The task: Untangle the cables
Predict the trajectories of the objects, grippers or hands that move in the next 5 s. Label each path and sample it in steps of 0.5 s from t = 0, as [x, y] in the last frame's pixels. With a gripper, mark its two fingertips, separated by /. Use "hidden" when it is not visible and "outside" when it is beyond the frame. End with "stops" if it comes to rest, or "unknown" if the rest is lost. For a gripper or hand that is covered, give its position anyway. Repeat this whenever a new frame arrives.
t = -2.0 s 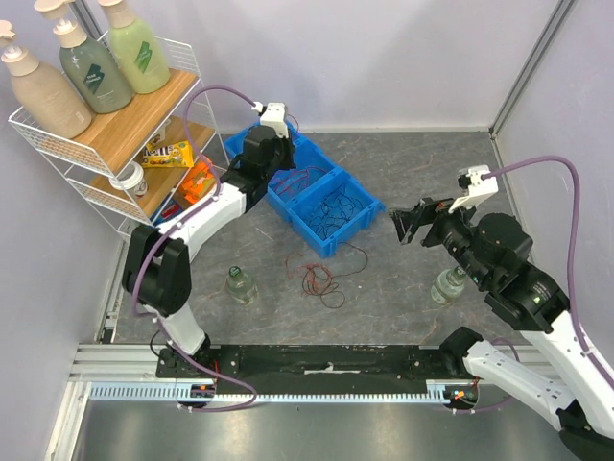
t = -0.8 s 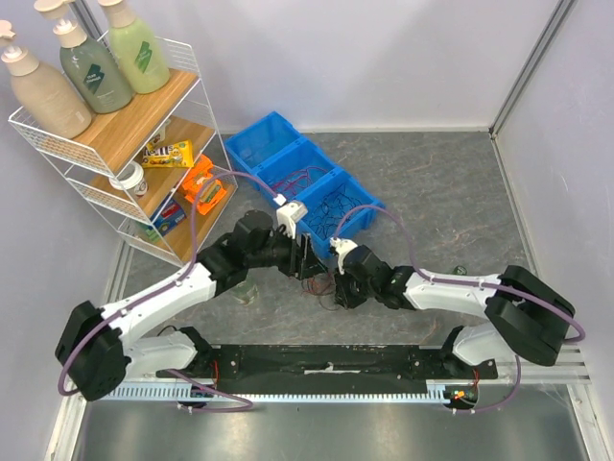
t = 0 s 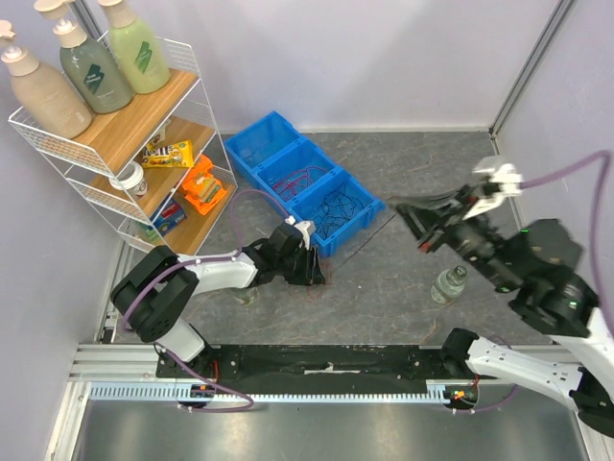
dark brown cable: [353, 253] [382, 240] [445, 241] [425, 241] [481, 271] [514, 265] [546, 271] [429, 238] [361, 239] [348, 249] [344, 253]
red cable: [316, 279] [305, 282] [301, 282] [300, 278] [301, 280] [307, 283] stops
robot's left gripper: [314, 281]/[323, 281] [308, 280]/[319, 281] [302, 280]/[314, 281] [297, 274]/[313, 276] [295, 276]/[310, 279] [293, 275]/[309, 278] [291, 275]/[311, 278] [303, 242]/[321, 254] [300, 202]/[317, 229] [279, 179]/[303, 209] [303, 181]/[320, 209]
robot's right gripper: [389, 197]/[389, 197] [444, 161]/[444, 161] [570, 164]/[570, 164] [469, 166]/[469, 166] outside outside outside [380, 156]/[380, 156] [331, 178]/[331, 178] [308, 195]/[308, 195] [305, 204]/[305, 204]

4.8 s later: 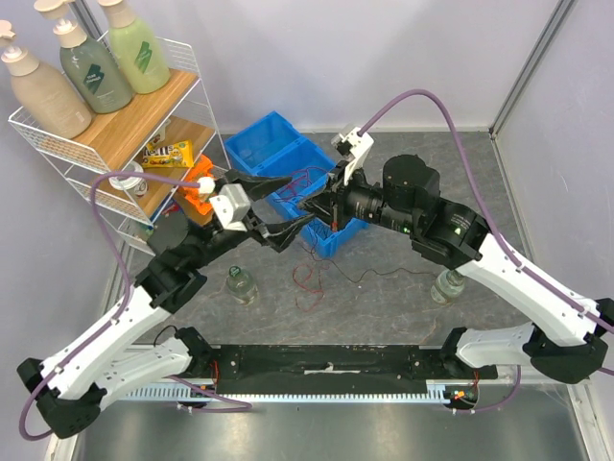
dark brown cable: [343, 253] [345, 253] [346, 253] [344, 252] [315, 244] [288, 233] [289, 222] [291, 221] [306, 226] [328, 234] [327, 234]
robot's left gripper: [294, 179]/[315, 211] [302, 179]/[322, 212] [297, 196]/[316, 232] [321, 207]/[322, 208] [301, 204]/[301, 204] [292, 185]/[292, 185] [293, 169]/[293, 169] [295, 167]/[295, 167] [296, 189]/[296, 189] [313, 215]/[315, 217] [316, 219]/[316, 219]
robot's right gripper: [299, 202]/[299, 202] [309, 203]/[309, 203] [307, 199]/[307, 199] [306, 198]/[306, 198] [318, 236]/[343, 214] [305, 274]/[321, 250] [290, 270]/[302, 247] [290, 250]/[291, 247] [315, 226]/[315, 226] [315, 213]/[315, 213] [315, 210]/[315, 210]

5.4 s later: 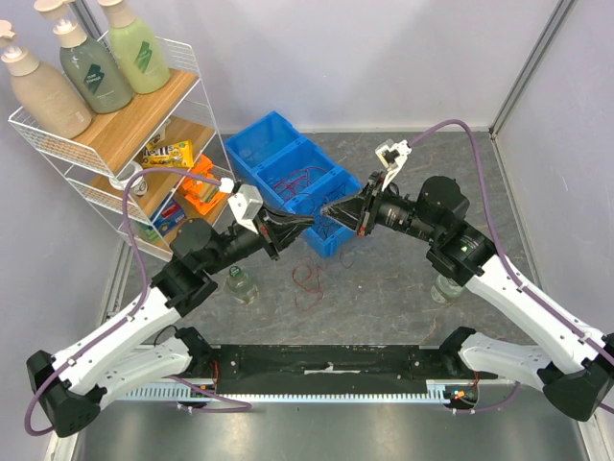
dark brown cable: [324, 228] [321, 226] [326, 234] [313, 231] [314, 230] [320, 236] [315, 233] [299, 224] [280, 184] [261, 119] [259, 120]
robot's left gripper: [314, 218]/[314, 218] [317, 215]/[317, 215] [313, 212]/[315, 215] [308, 207]/[313, 213] [313, 211]/[313, 211] [311, 210]/[312, 213] [310, 205]/[313, 208] [312, 204]/[312, 204] [301, 158]/[301, 158] [274, 85]/[274, 85] [280, 114]/[280, 114]
robot's right gripper: [322, 208]/[322, 208] [315, 206]/[315, 206] [307, 208]/[307, 208] [307, 209]/[307, 209] [308, 205]/[308, 205] [307, 205]/[307, 205] [306, 203]/[306, 203] [304, 202]/[308, 201] [360, 200]/[389, 195] [371, 212]/[401, 207] [368, 212]/[398, 207]

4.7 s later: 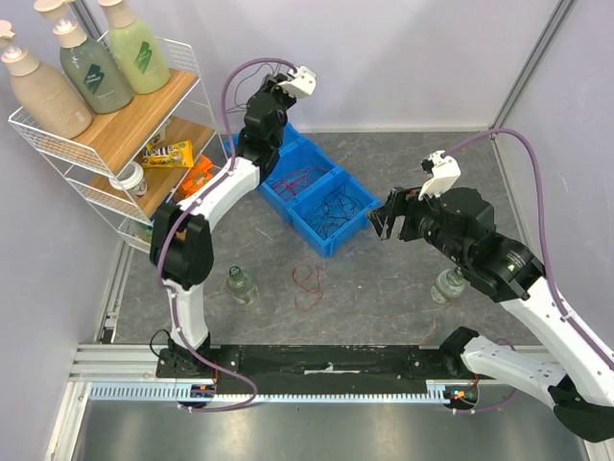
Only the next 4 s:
dark brown cable: [253, 90] [263, 141] [266, 150] stops
red cable: [308, 286] [308, 286] [308, 286] [308, 286] [308, 288] [314, 261] [304, 210] [289, 176] [288, 184]
robot's left gripper: [271, 77]/[271, 77] [276, 124]/[278, 126] [263, 125]/[288, 134] [278, 158]/[298, 165] [265, 202]/[285, 212] [260, 198]/[282, 206] [242, 190]/[266, 200] [228, 193]/[253, 205] [240, 198]/[263, 209]
robot's right gripper: [370, 212]/[399, 207] [366, 215]/[396, 210] [353, 226]/[379, 219] [311, 288]/[332, 273] [307, 298]/[321, 285] [313, 296]/[313, 296] [322, 189]/[322, 189] [288, 173]/[298, 169] [321, 193]/[344, 182]

